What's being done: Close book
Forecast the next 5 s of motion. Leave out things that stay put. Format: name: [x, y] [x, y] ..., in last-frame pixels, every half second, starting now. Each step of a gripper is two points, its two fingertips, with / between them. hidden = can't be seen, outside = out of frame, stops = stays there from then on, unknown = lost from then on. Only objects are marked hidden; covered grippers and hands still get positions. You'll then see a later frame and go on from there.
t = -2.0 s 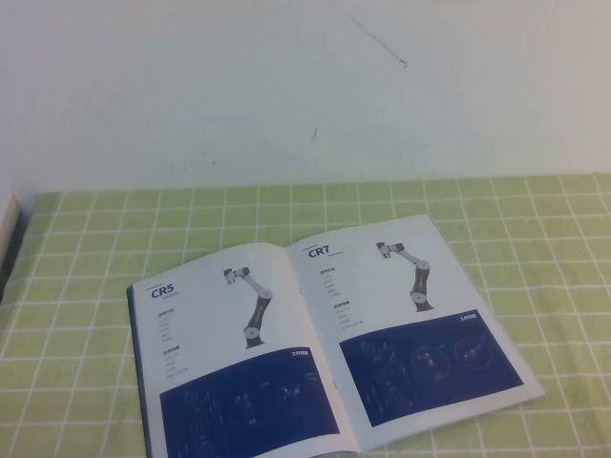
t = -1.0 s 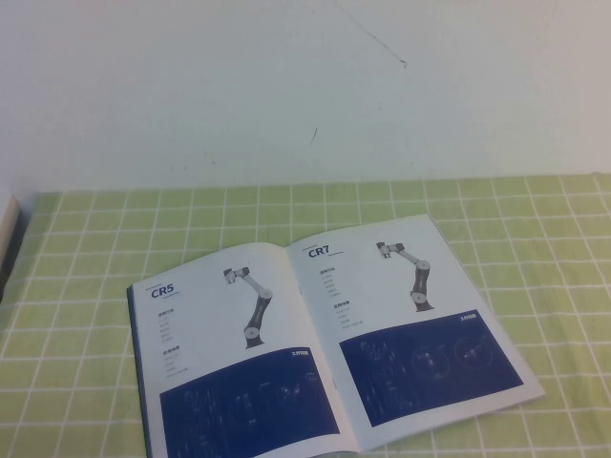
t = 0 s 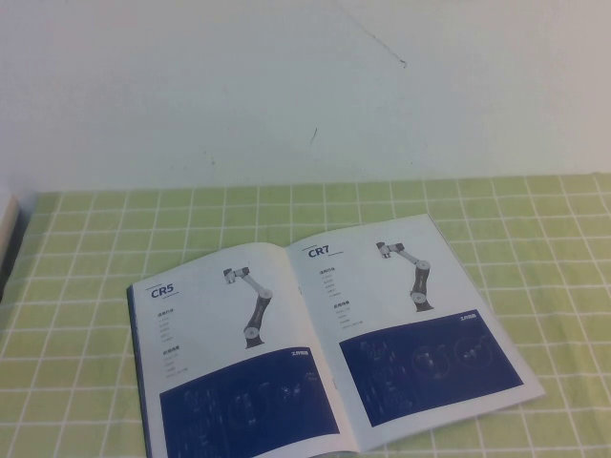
left gripper: outside [70, 345]/[70, 365] [105, 356]/[93, 380] [132, 346]/[114, 377] [167, 348]/[131, 383] [176, 346]/[135, 388] [260, 311]/[232, 350] [345, 270]/[333, 301] [252, 282]/[213, 316] [186, 309]/[141, 352] [177, 326]/[130, 371]
right gripper: outside outside [456, 330]/[468, 353] [454, 353]/[464, 371] [452, 358]/[462, 375] [452, 358]/[461, 374] [448, 361]/[457, 374] [460, 296]/[476, 321] [455, 322]/[476, 344] [450, 367]/[461, 381] [450, 373]/[458, 385]

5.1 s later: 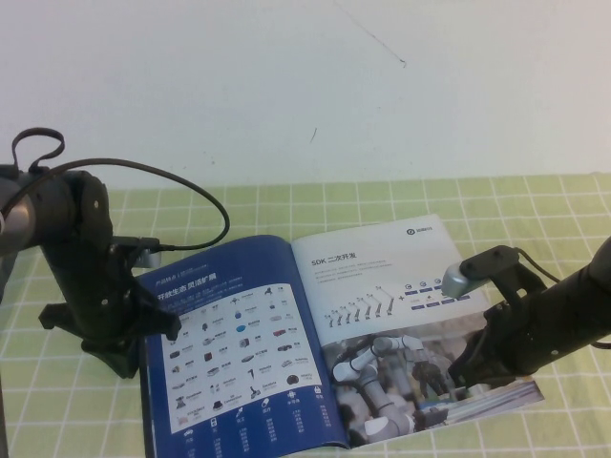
robot arm catalog book: [323, 339] [354, 326] [413, 303] [418, 307] [422, 311] stops
left gripper: [178, 329]/[130, 374] [247, 315]/[222, 367] [333, 287]/[329, 324] outside outside outside outside outside outside outside outside
right gripper: [450, 372]/[458, 385] [441, 368]/[451, 382] [464, 305]/[471, 341] outside outside outside outside outside outside outside outside

